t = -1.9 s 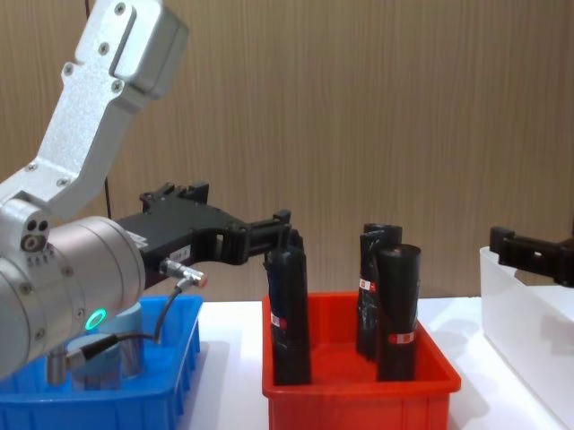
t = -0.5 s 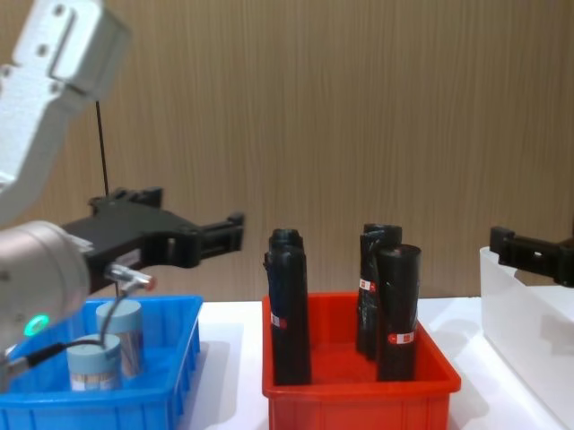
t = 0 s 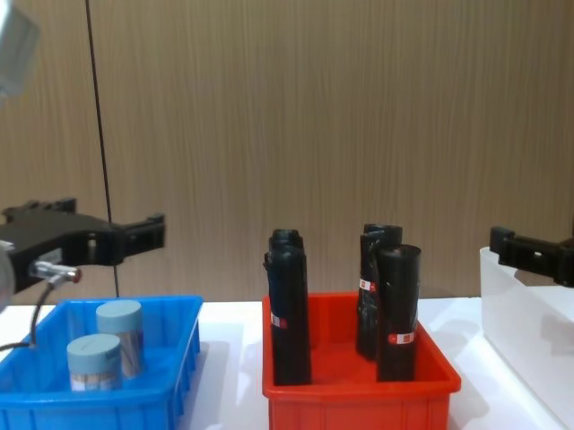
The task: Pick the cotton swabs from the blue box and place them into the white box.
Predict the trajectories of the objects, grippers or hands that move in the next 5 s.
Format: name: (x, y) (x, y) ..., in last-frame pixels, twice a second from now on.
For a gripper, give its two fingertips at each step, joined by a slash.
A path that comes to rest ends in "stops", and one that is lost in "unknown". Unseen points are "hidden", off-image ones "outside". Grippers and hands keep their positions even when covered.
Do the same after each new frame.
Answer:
cotton swab jar with blue lid: (95, 374) (95, 374) (95, 374) (96, 374) (96, 374) (97, 374) (108, 345) (119, 316) (130, 288) (188, 217) (245, 180)
left gripper: (70, 207)/(159, 226) (33, 239)/(118, 247) (45, 277)/(121, 282) (53, 300)/(122, 305) (62, 322)/(122, 328) (70, 345)/(123, 350) (83, 315)/(135, 321) (96, 286)/(146, 292) (109, 256)/(158, 263) (174, 183)/(214, 189) (238, 143)/(269, 146)

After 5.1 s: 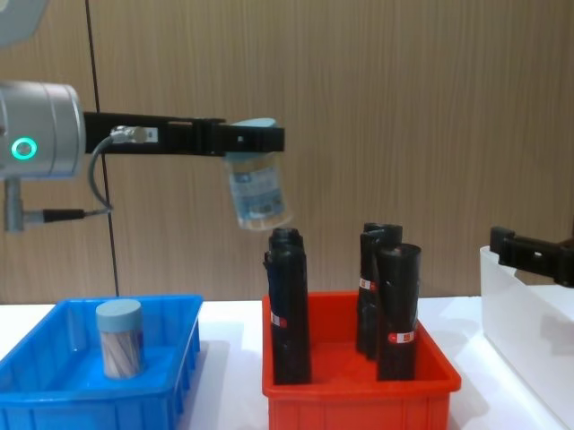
cotton swab jar with blue lid: (257, 175) (285, 171) (294, 169) (299, 168) stops
left gripper: (251, 136)/(280, 139) (287, 131)/(309, 133) (297, 129)/(317, 131) (302, 128)/(321, 129) stops
right gripper: (497, 238)/(572, 221) (497, 238)/(572, 221) (475, 238)/(555, 218) (437, 228)/(514, 204) (391, 215)/(464, 189) (352, 215)/(422, 190) (318, 218)/(385, 194) (303, 215)/(362, 194) (293, 212)/(342, 194) (284, 208)/(322, 194) (285, 206)/(320, 193)

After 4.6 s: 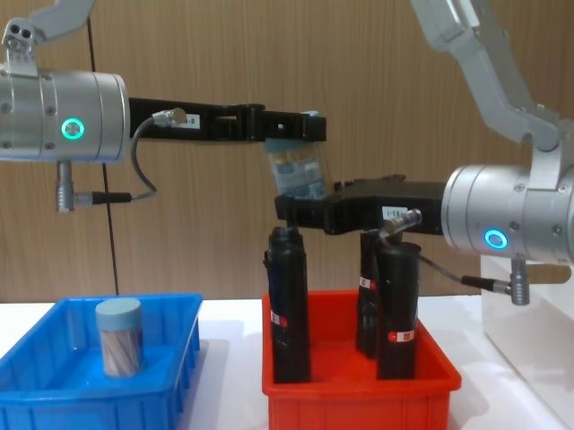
cotton swab jar with blue lid: (300, 168) (303, 167) (307, 166) (341, 170) (395, 177) (451, 219) (506, 270) (561, 321) hidden hidden hidden
left gripper: (302, 127)/(322, 129) (303, 127)/(325, 129) (303, 126)/(328, 128) (303, 126)/(329, 128) (303, 126)/(329, 128) (303, 126)/(329, 128) (303, 126)/(329, 128) (303, 126)/(329, 128) (303, 127)/(329, 129) (300, 133)/(328, 135) (297, 139)/(327, 142)
right gripper: (282, 207)/(318, 193) (286, 205)/(321, 193) (291, 204)/(324, 192) (323, 205)/(355, 194) (374, 207)/(404, 199) (429, 210)/(457, 203) (486, 213)/(510, 206) (543, 215)/(563, 210) (558, 219)/(572, 212) stops

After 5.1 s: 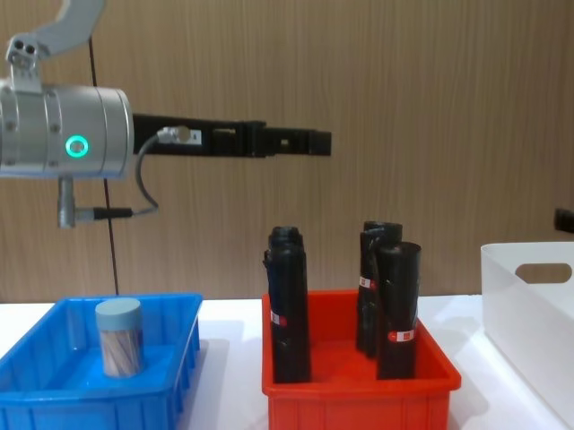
left gripper: (296, 140)/(326, 143) (261, 167)/(315, 181) (232, 187)/(302, 209) (213, 191)/(291, 219) (203, 191)/(284, 220) stops
right gripper: (559, 219)/(572, 212) (545, 228)/(572, 217) (529, 235)/(572, 221) (509, 238)/(572, 221) (497, 239)/(572, 221) (495, 241)/(572, 224) (481, 261)/(557, 242) (457, 267)/(526, 250) (431, 270)/(492, 254) (408, 267)/(468, 252) (392, 267)/(450, 253)

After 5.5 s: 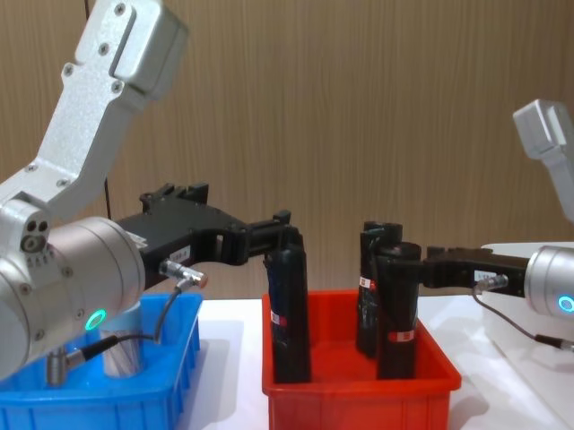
black garbage bag roll: (396, 318) (396, 318) (405, 286) (416, 245) (439, 198) (508, 142) (559, 149) (567, 183) (565, 213) (568, 264) hidden
right gripper: (377, 267)/(432, 254) (365, 265)/(401, 255) (376, 231)/(406, 223) (392, 189)/(419, 182) (419, 140)/(445, 135) (489, 82)/(514, 78) (539, 91)/(564, 88) (547, 127)/(572, 123) (544, 158)/(570, 152) (542, 178)/(572, 171) (540, 185)/(572, 178)

